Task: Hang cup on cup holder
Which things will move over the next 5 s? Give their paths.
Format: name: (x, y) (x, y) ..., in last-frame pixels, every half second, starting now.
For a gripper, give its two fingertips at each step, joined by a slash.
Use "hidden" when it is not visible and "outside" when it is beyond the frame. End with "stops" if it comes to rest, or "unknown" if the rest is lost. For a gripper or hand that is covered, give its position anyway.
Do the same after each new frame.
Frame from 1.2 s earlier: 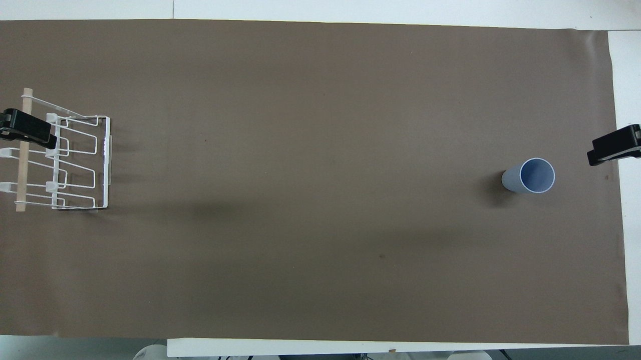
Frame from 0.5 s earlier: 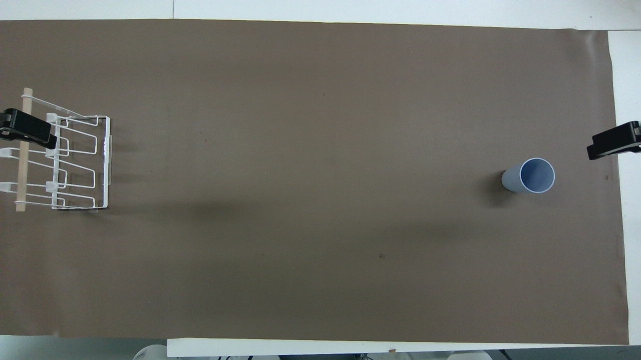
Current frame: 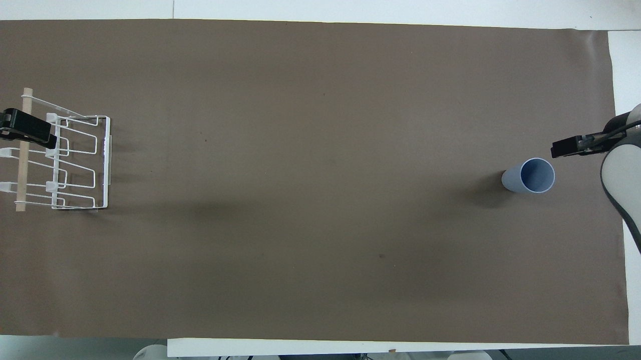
blue plastic cup: (529, 176) (529, 176) (528, 176) (528, 181) (467, 157) (381, 148) (284, 155) (247, 169) (241, 174) (243, 177) (205, 164)
robot's left gripper: (49, 142)/outside (49, 142)/outside (49, 142)/outside (49, 142)/outside (41, 142)/outside (107, 121)/(63, 151) (177, 97)/(165, 152) (226, 122)/(218, 177) (239, 143)/(228, 193) (255, 155)/(241, 196) (247, 153)/(233, 193)
robot's right gripper: (599, 148)/(554, 153) (571, 167)/(533, 174) (559, 176)/(533, 181) (540, 180)/(539, 181) (478, 158)/(476, 158) (389, 158)/(388, 157) (293, 164)/(291, 163) (251, 182)/(250, 181) (248, 184)/(246, 183) (247, 185)/(245, 184) (250, 184)/(242, 178)

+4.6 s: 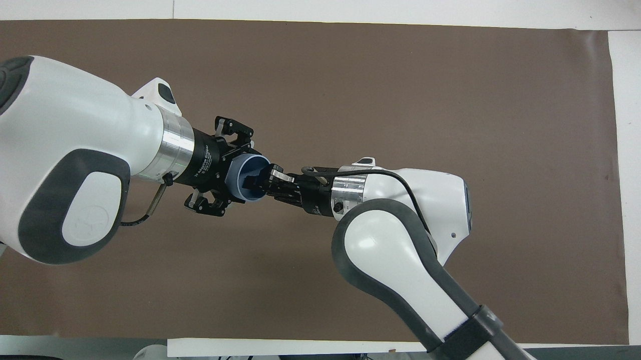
blue plastic cup: (243, 177) (192, 160) (109, 131) (21, 98) (8, 90) (22, 98) (32, 105) (51, 117) (66, 125) (72, 127) (72, 127)
robot's left gripper: (255, 155)/(241, 196) (229, 147)/(215, 187) (124, 121)/(105, 157) (48, 102)/(16, 128) (34, 95)/(8, 121) (39, 96)/(18, 125) (39, 99)/(25, 130) (46, 103)/(35, 134) (45, 92)/(34, 130) (9, 72)/outside outside
robot's right gripper: (247, 185)/(245, 184) (254, 180)/(240, 170) (364, 134)/(339, 115) (495, 127)/(460, 124) (618, 139)/(561, 147) (638, 144)/(578, 153) (637, 151)/(577, 160) stops

